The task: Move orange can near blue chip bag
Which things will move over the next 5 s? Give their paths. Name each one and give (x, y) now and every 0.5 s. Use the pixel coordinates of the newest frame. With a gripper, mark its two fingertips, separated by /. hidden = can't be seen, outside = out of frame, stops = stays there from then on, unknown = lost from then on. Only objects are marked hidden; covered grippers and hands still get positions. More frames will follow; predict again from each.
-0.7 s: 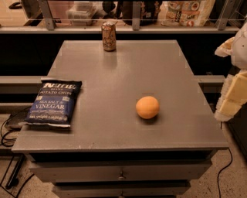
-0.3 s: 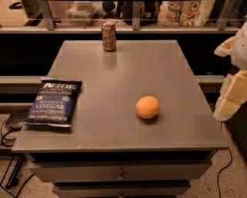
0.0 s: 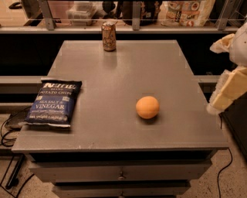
robot gripper: (210, 110)/(211, 48) (186, 97)/(191, 41) (173, 88)/(182, 35) (164, 80)/(177, 30) (154, 73)/(170, 27) (140, 64)/(161, 23) (126, 54)/(152, 20) (118, 50)/(145, 21) (115, 48)/(140, 22) (110, 48)/(135, 24) (104, 46)/(126, 26)

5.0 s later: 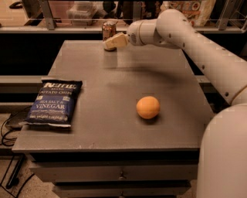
orange soda can: (109, 36) (109, 36) (109, 36) (109, 36) (108, 36) (106, 36) (108, 33) (105, 33) (103, 34) (100, 37) (96, 44)
robot gripper: (104, 46)/(126, 26) (99, 44)/(121, 26) (95, 42)/(115, 26) (92, 41)/(111, 26) (91, 39)/(108, 26) (95, 36)/(103, 30) (97, 34)/(105, 28) (93, 36)/(101, 28) (91, 37)/(99, 28) (89, 41)/(97, 31) (85, 48)/(93, 37)

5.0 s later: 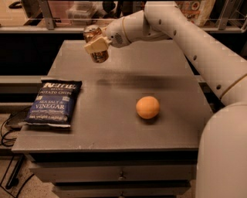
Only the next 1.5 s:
orange soda can: (96, 44) (96, 53) (96, 63) (96, 69)
robot gripper: (85, 48)/(93, 37) (84, 57)/(93, 46) (84, 66)/(93, 55) (84, 72)/(93, 61)

